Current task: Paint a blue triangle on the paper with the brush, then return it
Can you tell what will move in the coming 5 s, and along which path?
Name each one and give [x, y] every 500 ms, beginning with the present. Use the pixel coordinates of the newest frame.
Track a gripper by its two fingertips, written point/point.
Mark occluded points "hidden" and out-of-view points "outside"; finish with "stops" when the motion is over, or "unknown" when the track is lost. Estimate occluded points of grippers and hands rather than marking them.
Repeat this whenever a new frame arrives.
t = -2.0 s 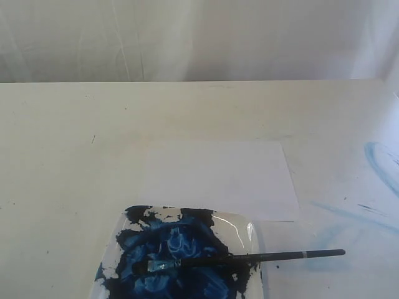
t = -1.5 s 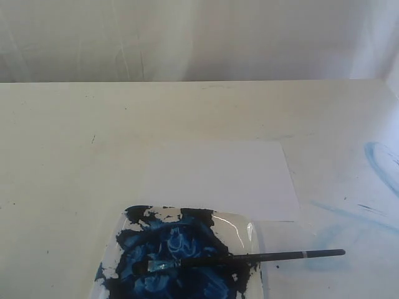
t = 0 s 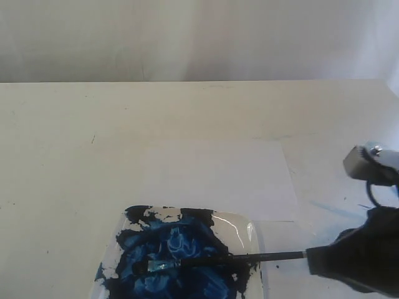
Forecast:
black paintbrush: [239, 259] [239, 259] [239, 259] [239, 259] [239, 258] [238, 256] [238, 255] [238, 255] [238, 255] [233, 231] [224, 192]
right gripper: [310, 269]/[307, 252] [288, 267]/[286, 255] [282, 260]/[279, 251] [284, 265]/[277, 247] [284, 268]/[275, 245] [284, 263]/[277, 240] [285, 260]/[278, 238] [285, 260]/[279, 240] [285, 260]/[279, 242] [284, 230]/[279, 214] [282, 180]/[278, 166]

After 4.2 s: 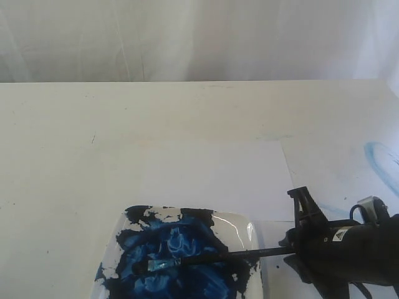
black paintbrush: [238, 255] [230, 216] [221, 177] [207, 171] [191, 188] [174, 204] [175, 195] [184, 189] [208, 179] [214, 156] [220, 155]
right gripper: [285, 260]/[279, 243] [283, 210]/[278, 195] [282, 160]/[277, 147] [251, 148]/[249, 135] [201, 161]/[204, 148] [152, 175]/[158, 161] [161, 156]/[164, 145] [177, 145]/[177, 133] [200, 145]/[202, 124] [199, 127]/[205, 106] [202, 131]/[209, 108]

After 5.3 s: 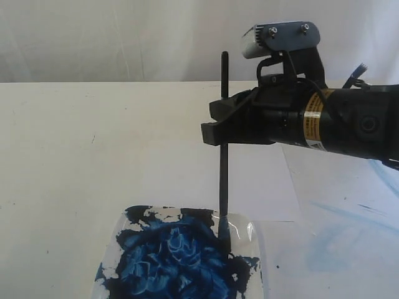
black paintbrush: [224, 154] [195, 155] [175, 116] [220, 65] [264, 57] [259, 59] [255, 62] [253, 64] [260, 66] [267, 68] [266, 69]
left gripper: outside outside outside outside outside outside outside outside outside [115, 134]/[110, 118] [125, 138]/[123, 126]
right gripper: [203, 134]/[211, 110] [182, 129]/[184, 109] [175, 79]/[170, 61] [238, 9]/[230, 0] [285, 6]/[278, 0] [277, 9]/[272, 2] [270, 13]/[267, 4] [265, 16]/[264, 6] [270, 18]/[270, 8] [275, 21]/[275, 10] [273, 23]/[274, 12]

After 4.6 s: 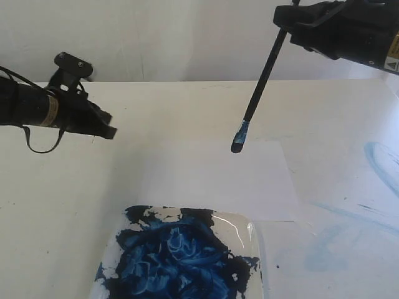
black paintbrush: [268, 69] [265, 70] [262, 71] [252, 71] [237, 72] [223, 72] [223, 71] [224, 70] [226, 75] [232, 88] [246, 86]
left gripper: [115, 134]/[110, 118] [127, 140]/[126, 127] [140, 145]/[143, 137] [145, 157]/[149, 150] [145, 173]/[150, 166] [145, 189]/[150, 183] [145, 191]/[150, 184] stops
right gripper: [276, 21]/[276, 11] [272, 23]/[273, 12] [269, 25]/[270, 14] [257, 31]/[259, 20] [239, 38]/[241, 28] [221, 45]/[223, 37] [222, 46]/[223, 37] [223, 47]/[224, 38] [227, 52]/[227, 43] [233, 62]/[233, 53] [244, 72]/[246, 55]

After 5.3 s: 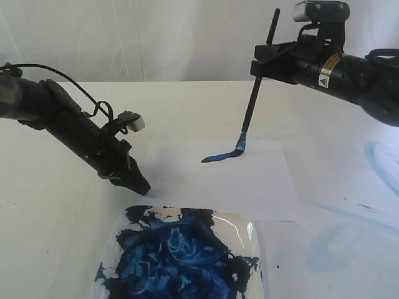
black paintbrush: [257, 83] [264, 78] [273, 62] [272, 48] [257, 61] [247, 61] [246, 61] [247, 59] [243, 66] stops
left gripper: [144, 194]/[149, 188] [144, 194]/[149, 188] [144, 194]/[149, 188] [144, 194]/[149, 188] [144, 194]/[149, 188] [144, 194]/[149, 188] [144, 194]/[149, 187] [145, 187]/[150, 180] [139, 167]/[143, 159] [135, 161]/[138, 152] [143, 159]/[148, 152]
right gripper: [252, 69]/[256, 52] [258, 64]/[263, 47] [270, 46]/[273, 28] [277, 24]/[274, 4] [257, 20]/[258, 6] [248, 18]/[250, 3] [254, 13]/[257, 1] [251, 25]/[261, 7] [227, 36]/[251, 19] [222, 34]/[250, 16] [220, 38]/[248, 20]

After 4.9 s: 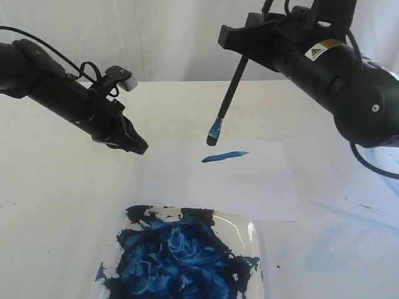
black paintbrush: [241, 68] [241, 67] [237, 78] [236, 85] [236, 82] [238, 90] [238, 96] [252, 100] [266, 103] [279, 107] [294, 93]
left gripper: [142, 153]/[147, 146] [144, 183]/[150, 176] [143, 195]/[149, 188] stops
right gripper: [221, 37]/[249, 19] [219, 42]/[247, 24] [214, 61]/[242, 44] [213, 69]/[241, 50] [214, 62]/[243, 48] [217, 67]/[246, 55] [218, 71]/[246, 61] [228, 71]/[259, 65] [239, 72]/[272, 68] [251, 72]/[285, 71] [263, 57]/[299, 55]

